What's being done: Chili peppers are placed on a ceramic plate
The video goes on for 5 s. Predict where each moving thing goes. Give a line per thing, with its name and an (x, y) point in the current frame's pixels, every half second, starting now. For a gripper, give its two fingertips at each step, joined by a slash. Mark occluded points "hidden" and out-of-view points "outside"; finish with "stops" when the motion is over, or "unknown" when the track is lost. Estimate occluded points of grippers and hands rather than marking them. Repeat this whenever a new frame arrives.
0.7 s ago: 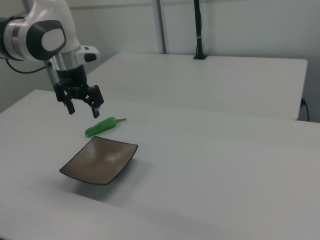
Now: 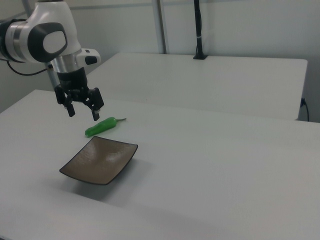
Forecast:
gripper: (97, 119)/(74, 116) (94, 121)/(72, 118) (93, 120)/(73, 115) (96, 114)/(80, 106) (101, 117)/(89, 108) (105, 118)/(95, 109) (109, 120)/(100, 110) (109, 128)/(101, 117) (109, 131)/(101, 121) (108, 128)/(105, 124) (109, 126)/(106, 122)

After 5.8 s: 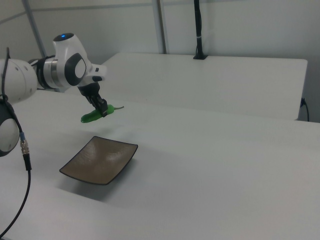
green chili pepper: (98, 113) (96, 120) (94, 126) (94, 145) (94, 163) stops
gripper: (105, 116)/(101, 113) (101, 115)/(96, 112) (102, 128)/(96, 125) (103, 144)/(96, 141) (106, 145)/(89, 139) (109, 136)/(92, 132) (110, 126)/(90, 127) (110, 122)/(89, 121) (105, 114)/(85, 108) (105, 112)/(85, 106) (107, 111)/(87, 106)

